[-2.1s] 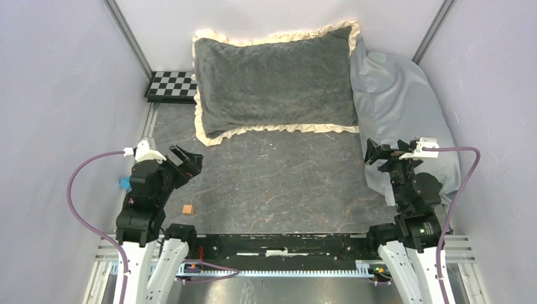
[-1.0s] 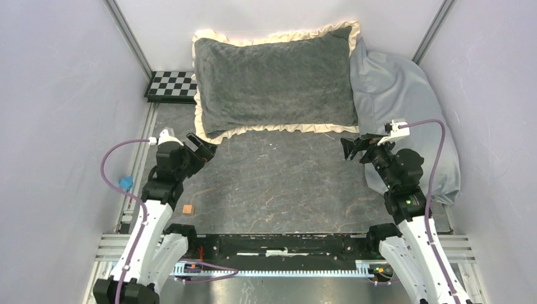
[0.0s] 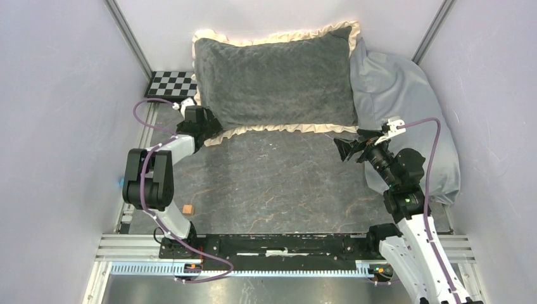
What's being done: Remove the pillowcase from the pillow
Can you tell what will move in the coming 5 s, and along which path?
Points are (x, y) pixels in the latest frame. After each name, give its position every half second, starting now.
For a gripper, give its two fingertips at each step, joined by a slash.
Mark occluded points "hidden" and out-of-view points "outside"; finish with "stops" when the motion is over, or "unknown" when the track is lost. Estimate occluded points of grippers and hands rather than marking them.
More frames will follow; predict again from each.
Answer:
grey and cream ruffled pillowcase: (276, 83) (276, 83) (275, 85) (271, 93) (265, 103) (256, 111) (254, 113) (253, 114) (251, 124) (254, 147) (276, 152)
robot's left gripper: (200, 136)/(217, 125) (203, 133)/(218, 124) (209, 138)/(209, 138) (211, 139)/(211, 139) (202, 131)/(202, 131) (181, 131)/(181, 131) (180, 137)/(180, 137) (181, 140)/(181, 140) (165, 136)/(165, 136) (139, 115)/(139, 115) (201, 134)/(201, 134)
robot's right gripper: (335, 138)/(357, 130) (336, 138)/(358, 129) (336, 139)/(359, 130) (329, 142)/(349, 136) (328, 152)/(350, 150) (331, 140)/(352, 146) (329, 115)/(342, 130) (328, 105)/(336, 116) (338, 93)/(338, 93) (362, 52)/(362, 52) (328, 82)/(348, 85)

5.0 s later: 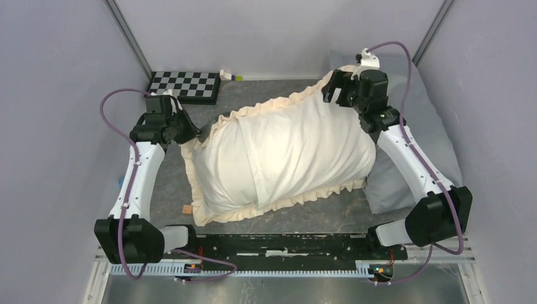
grey and cream ruffled pillowcase: (278, 153) (275, 155) (275, 155) (275, 154) (275, 153) (275, 153) (275, 153) (277, 153) (284, 151) stops
robot's left gripper: (201, 133)/(201, 133) (196, 127)/(206, 122) (194, 141)/(210, 134) (206, 160)/(217, 152) (202, 162)/(203, 161) (206, 159)/(207, 159) (206, 160)/(206, 160) (202, 166)/(202, 166) (211, 171)/(211, 171) (218, 168)/(218, 168) (218, 167)/(218, 167)
robot's right gripper: (323, 88)/(346, 90) (293, 114)/(315, 99) (275, 146)/(294, 130) (245, 154)/(266, 136) (280, 138)/(304, 127) (244, 148)/(261, 125) (225, 163)/(236, 139) (240, 156)/(241, 154) (268, 142)/(268, 142) (279, 142)/(279, 142) (268, 144)/(283, 124)

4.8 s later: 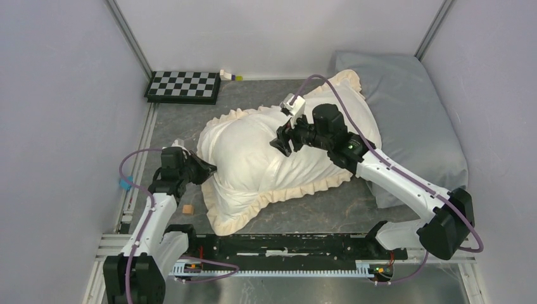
grey and cream ruffled pillowcase: (286, 151) (286, 151) (286, 151) (287, 152) (290, 157) (292, 163) (293, 165) (295, 165) (298, 161) (303, 158) (309, 152)
white inner pillow: (288, 147) (288, 147) (288, 147) (290, 148) (293, 152) (295, 158) (298, 160) (301, 157) (304, 151) (304, 141) (304, 135)
robot's left gripper: (218, 168)/(218, 168) (216, 164)/(216, 164) (214, 162)/(214, 162) (212, 162)/(212, 162) (215, 172)/(223, 164) (212, 158)/(226, 152) (208, 156)/(227, 147) (208, 171)/(220, 158) (215, 174)/(225, 160) (216, 166)/(226, 152) (237, 166)/(249, 160)
robot's right gripper: (270, 143)/(281, 129) (265, 127)/(282, 110) (221, 146)/(236, 125) (238, 151)/(239, 150) (264, 166)/(264, 165) (263, 168)/(263, 168) (263, 168)/(263, 168) (275, 162)/(275, 162) (283, 149)/(283, 149) (294, 126)/(295, 126) (290, 116)/(290, 116)

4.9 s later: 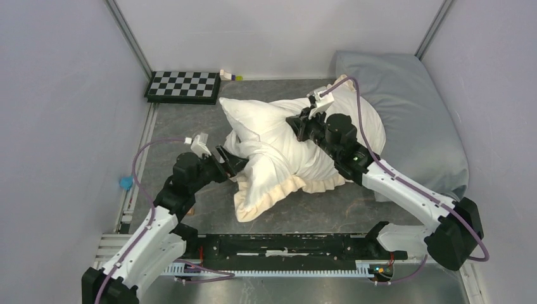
grey and cream ruffled pillowcase: (309, 152) (307, 149) (307, 149) (307, 149) (308, 151) (309, 153) (315, 151) (314, 146) (322, 145) stops
white inner pillow: (304, 135) (304, 133) (304, 133) (304, 133) (304, 134) (303, 131) (300, 124) (297, 119) (298, 125) (299, 128) (300, 133)
robot's left gripper: (236, 166)/(248, 160) (217, 165)/(233, 159) (221, 166)/(236, 161) (242, 173)/(256, 169) (248, 192)/(257, 191) (253, 209)/(253, 209) (263, 210)/(263, 210) (259, 200)/(264, 198) (238, 171)/(255, 167) (234, 151)/(251, 147) (238, 149)/(259, 141)
robot's right gripper: (291, 116)/(291, 116) (290, 112)/(290, 112) (289, 112)/(289, 112) (288, 113)/(288, 113) (287, 114)/(287, 114) (289, 109)/(289, 109) (293, 93)/(293, 93) (301, 86)/(301, 86) (294, 97)/(294, 97) (288, 102)/(289, 102) (283, 110)/(284, 110)

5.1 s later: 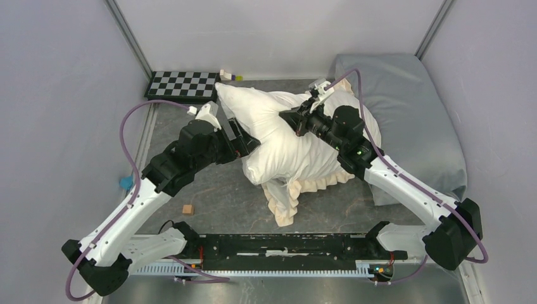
grey and cream ruffled pillowcase: (321, 147) (319, 146) (316, 144) (317, 143) (307, 141) (308, 141) (309, 143) (308, 144) (309, 140) stops
white inner pillow: (300, 134) (297, 136) (288, 137) (287, 136) (273, 132) (271, 133) (270, 133) (267, 129) (270, 117) (273, 112) (279, 113)
robot's left gripper: (238, 149)/(258, 142) (249, 154)/(262, 149) (237, 151)/(237, 151) (233, 153)/(233, 153) (207, 147)/(207, 147) (207, 149)/(207, 149) (208, 145)/(208, 145) (206, 137)/(206, 137) (205, 111)/(205, 111) (236, 110)/(236, 110) (233, 111)/(233, 111)
robot's right gripper: (283, 111)/(283, 111) (273, 121)/(287, 109) (287, 143)/(307, 127) (280, 153)/(302, 137) (315, 137)/(342, 132) (304, 147)/(326, 135) (279, 178)/(296, 158) (294, 173)/(297, 170) (319, 167)/(319, 166) (312, 168)/(333, 157) (318, 172)/(341, 164)

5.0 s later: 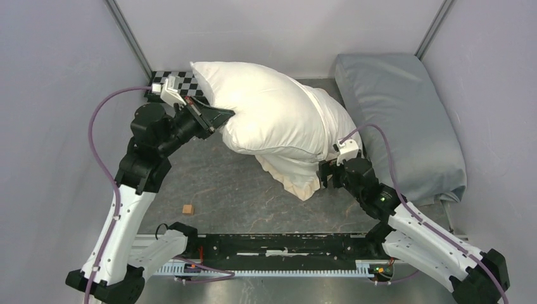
grey and cream ruffled pillowcase: (312, 140) (251, 147) (256, 141) (280, 101) (285, 101) (286, 99) (286, 103) (277, 114) (276, 115) (273, 118) (271, 119)
white inner pillow: (279, 113) (220, 109) (240, 110) (281, 123) (289, 140) (287, 140) (287, 142) (295, 143) stops
robot's left gripper: (232, 111)/(232, 111) (210, 112)/(210, 112) (253, 116)/(253, 116) (283, 161)/(283, 161) (288, 187)/(306, 202) (234, 152)/(258, 156) (254, 172)/(265, 171) (263, 172)/(277, 175) (247, 171)/(261, 168) (261, 172)/(271, 167) (259, 158)/(259, 158)
robot's right gripper: (317, 172)/(340, 164) (281, 150)/(300, 141) (308, 144)/(332, 134) (323, 151)/(348, 141) (320, 155)/(344, 144) (288, 167)/(309, 153) (269, 159)/(294, 149) (285, 160)/(311, 151) (285, 182)/(307, 168) (304, 179)/(307, 178) (309, 179)/(309, 179)

